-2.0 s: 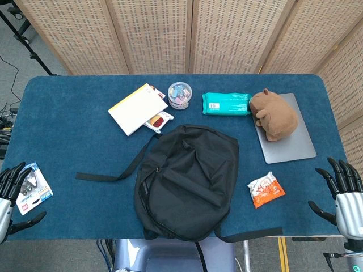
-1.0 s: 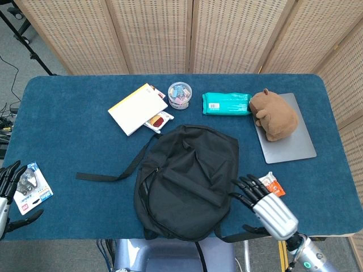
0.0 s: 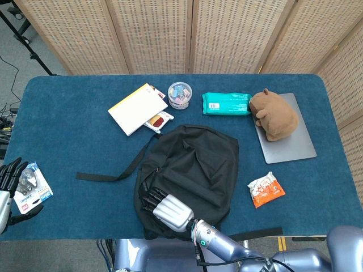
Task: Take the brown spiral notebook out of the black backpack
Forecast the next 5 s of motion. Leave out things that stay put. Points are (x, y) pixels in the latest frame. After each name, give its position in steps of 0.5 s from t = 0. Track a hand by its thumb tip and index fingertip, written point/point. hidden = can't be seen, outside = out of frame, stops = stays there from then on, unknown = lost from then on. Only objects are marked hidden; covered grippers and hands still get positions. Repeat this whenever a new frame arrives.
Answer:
left robot hand: (43, 206)/(28, 162) (43, 205)/(28, 162) (43, 205)/(28, 162) (44, 206)/(29, 163) (67, 210)/(64, 167) (108, 217)/(121, 188) (142, 226)/(158, 205) (158, 223)/(168, 209) (171, 222)/(184, 211) (180, 218)/(192, 206) (183, 215)/(193, 205)
right robot hand: (153, 218)/(142, 207) (149, 213)/(140, 202) (154, 211)/(147, 201) (162, 210)/(156, 200) (176, 186)/(168, 177) (189, 169)/(180, 162) (185, 171)/(177, 162) (189, 173)/(183, 161) (185, 175)/(178, 163) (184, 176)/(176, 164) (186, 173)/(179, 162)

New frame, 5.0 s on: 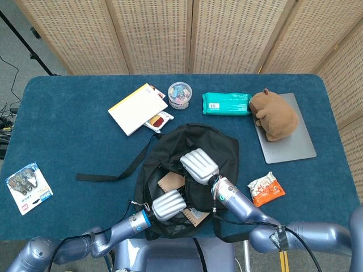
brown spiral notebook: (189, 194) (191, 192) (192, 190) (193, 188) (192, 186) (190, 185) (191, 186) (189, 192) (185, 201) (177, 186) (153, 166)
left robot hand: (183, 215)/(193, 205) (185, 215)/(195, 204) (187, 213)/(197, 202) (188, 211)/(197, 201) (185, 209)/(194, 201) (180, 207)/(188, 202) (172, 204)/(180, 200) (163, 204)/(171, 196) (161, 202)/(167, 192) (151, 192)/(156, 178) (124, 171)/(127, 158)
right robot hand: (186, 173)/(179, 162) (187, 173)/(180, 162) (188, 173)/(181, 162) (191, 171)/(184, 159) (195, 167)/(188, 155) (200, 161)/(193, 149) (205, 156)/(199, 144) (208, 154)/(201, 142) (208, 155)/(202, 143) stops

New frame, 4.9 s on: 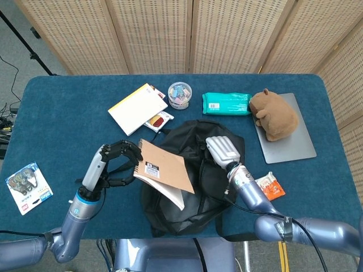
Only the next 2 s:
brown spiral notebook: (164, 172) (123, 150) (106, 147) (115, 161) (107, 176)
left robot hand: (134, 177)/(138, 163) (96, 154)/(98, 142) (85, 143)/(83, 120) (75, 142)/(56, 105) (58, 158)/(41, 123)
right robot hand: (210, 156)/(204, 143) (209, 158)/(204, 146) (205, 164)/(200, 153) (191, 166)/(184, 151) (251, 163)/(242, 146)

